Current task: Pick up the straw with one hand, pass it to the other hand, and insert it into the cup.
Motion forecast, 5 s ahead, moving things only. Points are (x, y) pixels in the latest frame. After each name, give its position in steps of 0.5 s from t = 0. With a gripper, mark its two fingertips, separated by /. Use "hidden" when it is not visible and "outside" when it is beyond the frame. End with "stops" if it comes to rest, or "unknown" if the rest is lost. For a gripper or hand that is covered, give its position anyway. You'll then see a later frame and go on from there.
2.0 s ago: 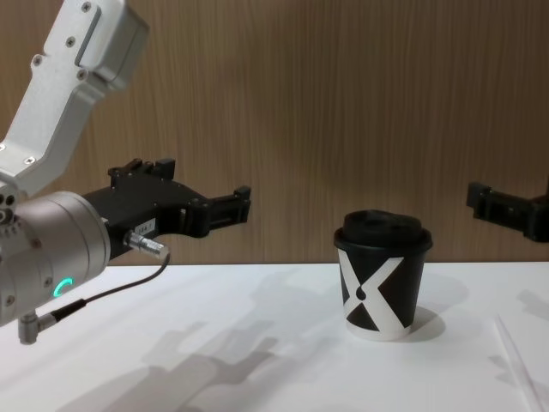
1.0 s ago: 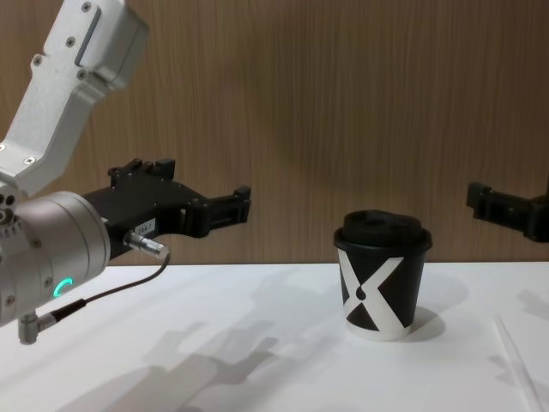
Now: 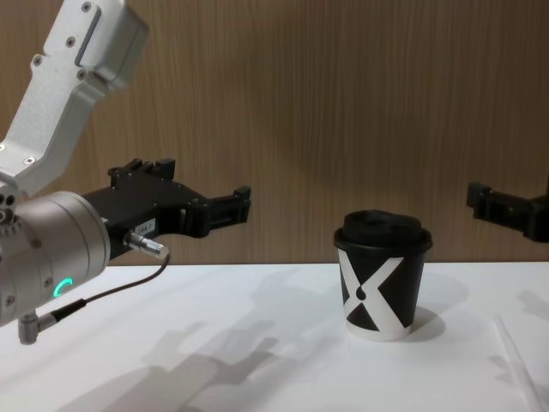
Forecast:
right gripper: (474, 195)/(547, 179) (483, 222)/(547, 200) (491, 249)/(547, 222) (485, 298)/(546, 262) (479, 346)/(544, 303) (483, 366)/(547, 327) (487, 385)/(547, 349) (488, 398)/(547, 364) (491, 407)/(547, 376) (497, 409)/(547, 385) (502, 410)/(547, 394)

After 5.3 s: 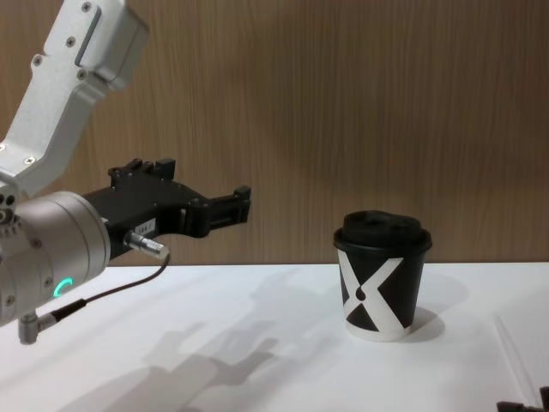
white straw: (519, 366) (491, 367) (460, 365) (469, 357) (499, 304) (501, 222) (494, 136) (487, 50) (500, 21) (499, 16) (495, 4)
black and white lidded cup: (382, 274) (365, 276) (340, 280) stops
right gripper: (505, 410)/(547, 399) (523, 410)/(539, 405) (531, 409)/(540, 406) (537, 401)/(545, 397) outside outside outside outside (539, 50)/(546, 42) (492, 0)/(503, 0) (480, 0)/(491, 0)

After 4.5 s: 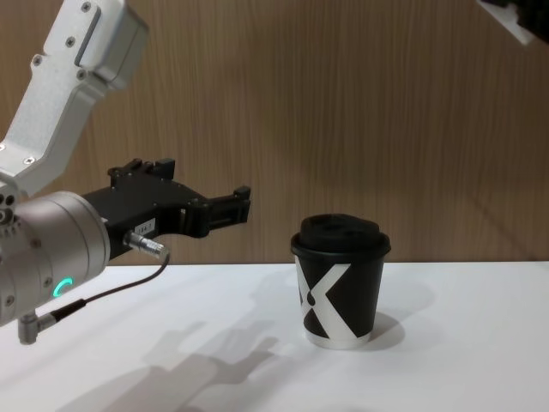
white straw: (499, 16) (495, 4) (491, 2) stops
left gripper: (244, 198)/(168, 169) (244, 198)/(168, 169) (237, 188)/(162, 166) (224, 152)/(151, 141) (208, 65)/(143, 77) (203, 3)/(144, 32) outside outside outside outside outside
right gripper: (492, 0)/(503, 0) (480, 0)/(491, 0) stops

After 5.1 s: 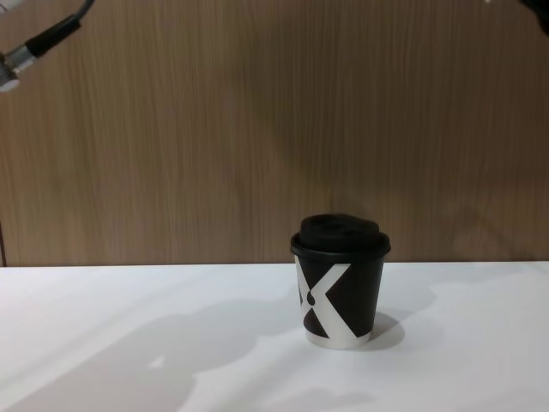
white straw: (488, 1) hidden hidden hidden hidden (381, 32) (348, 52) (331, 73) (327, 93) (334, 105) (337, 111)
left gripper: outside outside outside outside outside outside outside (323, 2)/(313, 0) (325, 28)/(315, 26) (335, 52)/(325, 49) (341, 64)/(330, 61)
right gripper: (476, 0)/(486, 0) (476, 0)/(486, 0) (475, 0)/(488, 0) (472, 0)/(492, 0) (468, 0)/(500, 0) (464, 0)/(509, 0) stops

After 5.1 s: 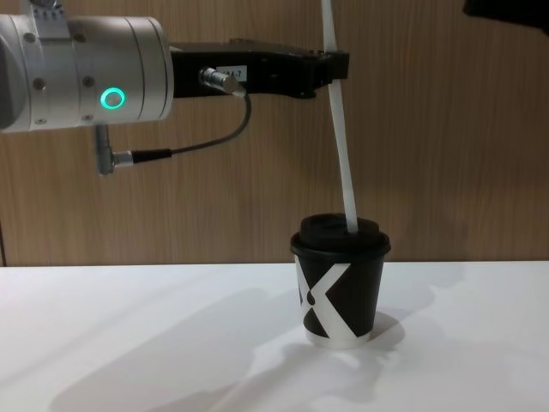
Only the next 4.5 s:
white straw: (337, 112) (339, 133) (340, 175) (359, 213) (364, 221) stops
left gripper: (341, 66)/(331, 63) (347, 73)/(334, 70) (353, 81)/(337, 77) (369, 86)/(330, 77) (378, 85)/(316, 72) (371, 71)/(303, 57) (361, 55)/(290, 39) (351, 39)/(277, 22) stops

